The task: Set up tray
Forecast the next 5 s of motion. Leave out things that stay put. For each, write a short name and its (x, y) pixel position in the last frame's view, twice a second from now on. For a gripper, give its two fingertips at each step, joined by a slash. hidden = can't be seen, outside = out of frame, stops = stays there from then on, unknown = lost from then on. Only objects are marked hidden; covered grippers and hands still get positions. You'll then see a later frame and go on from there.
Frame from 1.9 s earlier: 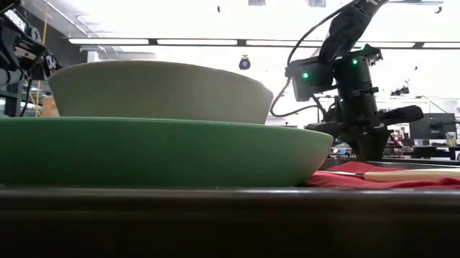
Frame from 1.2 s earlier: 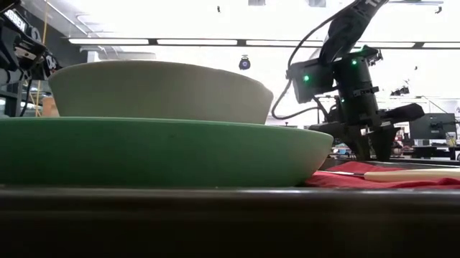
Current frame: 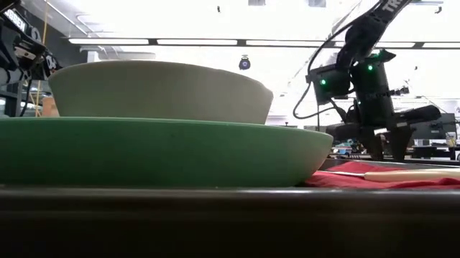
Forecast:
robot's right gripper: (385, 171)/(398, 169) (381, 175)/(395, 173) (385, 174)/(388, 173) (387, 173)/(388, 173) (386, 170)/(386, 170) (387, 171)/(388, 171) (388, 167)/(390, 167) (383, 148)/(384, 148) (387, 148)/(387, 148) (371, 145)/(374, 145) (368, 159)/(384, 157)

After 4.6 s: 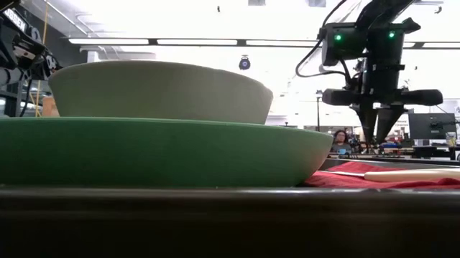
grey-handled fork: hidden hidden hidden hidden hidden hidden (389, 156) (411, 139) (419, 122) (411, 106) (407, 82)
robot's right gripper: (369, 145)/(375, 145) (365, 162)/(382, 160) (370, 170)/(383, 168) (373, 174)/(382, 173) (379, 174)/(380, 174) (383, 169)/(384, 168) (385, 159)/(385, 159) (406, 157)/(407, 157) (392, 131)/(393, 131) (355, 130)/(355, 130) (352, 103)/(352, 103)

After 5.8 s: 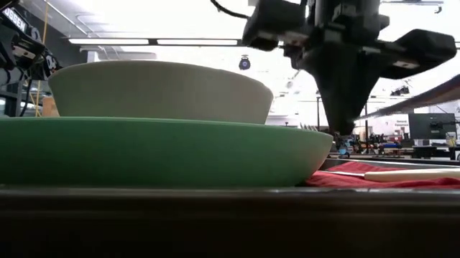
grey-handled fork: (395, 110) (392, 124) (395, 140) (380, 163) (368, 177) (368, 178) (367, 178) (364, 177) stops
robot's left gripper: (7, 66)/outside (7, 66)/outside (7, 66)/outside (3, 67)/outside (1, 67)/outside outside outside outside stops
robot's right gripper: (333, 132)/(333, 132) (330, 140)/(330, 140) (333, 157)/(333, 157) (333, 170)/(334, 170) (338, 181)/(339, 181) (339, 181)/(340, 181) (331, 181)/(336, 181) (328, 177)/(340, 177) (324, 152)/(335, 153) (345, 120)/(356, 120) (389, 124)/(401, 125)

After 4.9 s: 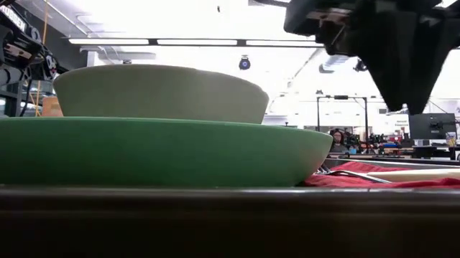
robot's right gripper: (394, 114)/(406, 115) (359, 149)/(370, 149) (361, 161)/(371, 160) (348, 167)/(357, 166) (353, 178)/(362, 176) (360, 178)/(370, 176) (361, 177)/(370, 175) (361, 177)/(368, 176) (364, 178)/(374, 176) (353, 166)/(374, 163) (364, 162)/(386, 159)

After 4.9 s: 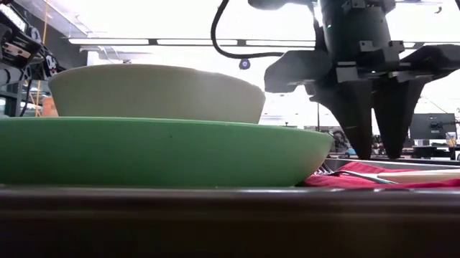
cream-handled knife: (400, 176) (400, 176) (401, 177) (402, 178) (402, 178) (402, 177) (401, 175) (401, 173) (400, 166) (399, 160) (397, 151)
robot's right gripper: (363, 161)/(385, 158) (364, 174)/(387, 171) (371, 181)/(391, 177) (380, 193)/(392, 190) (381, 192)/(390, 190) (375, 181)/(383, 180) (375, 180)/(384, 179) (375, 179)/(385, 177) (372, 163)/(381, 162) stops

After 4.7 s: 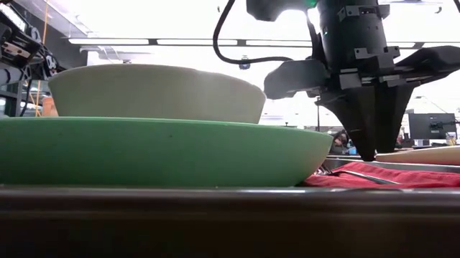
cream-handled knife: (399, 157) (396, 147) (394, 136) (391, 128) (387, 127) (383, 128) (400, 128) (394, 168) (396, 171) (397, 173) (398, 175)
robot's right gripper: (372, 162)/(380, 161) (373, 161)/(382, 160) (366, 150)/(374, 149) (352, 137)/(359, 137) (345, 137)/(353, 137) (339, 138)/(347, 139) (369, 137)/(378, 137) (352, 166)/(362, 167) (369, 174)/(375, 175) (375, 169)/(380, 169) (380, 117)/(385, 117)

